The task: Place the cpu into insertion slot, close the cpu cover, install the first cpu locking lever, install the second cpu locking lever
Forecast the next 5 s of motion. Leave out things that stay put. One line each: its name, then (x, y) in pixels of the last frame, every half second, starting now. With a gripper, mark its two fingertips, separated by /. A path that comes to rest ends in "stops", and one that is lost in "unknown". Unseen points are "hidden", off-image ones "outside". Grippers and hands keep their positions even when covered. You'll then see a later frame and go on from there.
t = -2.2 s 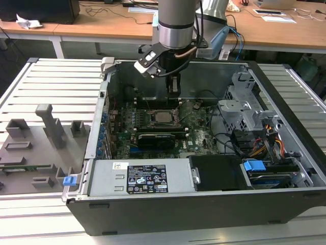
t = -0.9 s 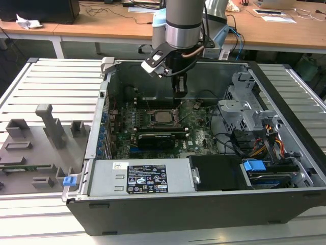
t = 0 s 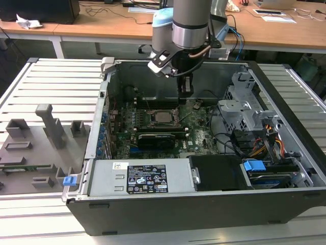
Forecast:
gripper: (183, 104)/(183, 104) (187, 104)/(187, 104) (189, 104)/(189, 104) (191, 104)/(191, 104) (194, 104)/(194, 104) (198, 104)/(198, 104) (198, 105)/(198, 105) (198, 106)/(198, 106) (195, 106)/(195, 106) (192, 106)/(192, 106) (190, 106)/(190, 106)

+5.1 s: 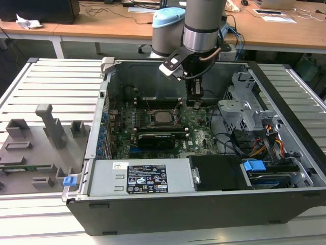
metal CPU socket cover: (179, 108) (179, 108) (178, 108) (177, 108) (176, 107) (175, 107) (174, 108) (169, 113) (164, 117) stops
gripper: (190, 106)/(190, 106) (189, 106)/(189, 106) (188, 106)/(188, 106) (187, 106)/(187, 106) (184, 106)/(184, 106) (183, 106)/(183, 106) (182, 106)/(182, 106) (178, 107)/(178, 107) (174, 107)/(174, 107) (172, 107)/(172, 107) (169, 107)/(169, 107)

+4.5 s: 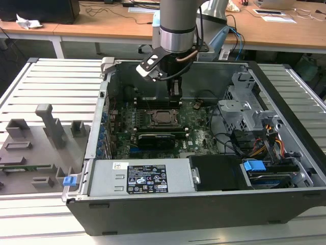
gripper: (172, 107)/(172, 107) (169, 107)/(169, 107) (166, 107)/(166, 107) (163, 107)/(163, 107) (164, 103)/(164, 103) stops

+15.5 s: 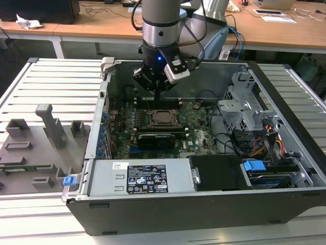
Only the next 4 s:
gripper: (157, 101)/(157, 101) (154, 101)/(153, 101) (151, 101)/(151, 101) (149, 101)/(148, 101) (147, 101)/(147, 101) (146, 101)/(146, 101) (146, 101)/(145, 101) (143, 101)/(142, 101) (141, 101)/(141, 101)

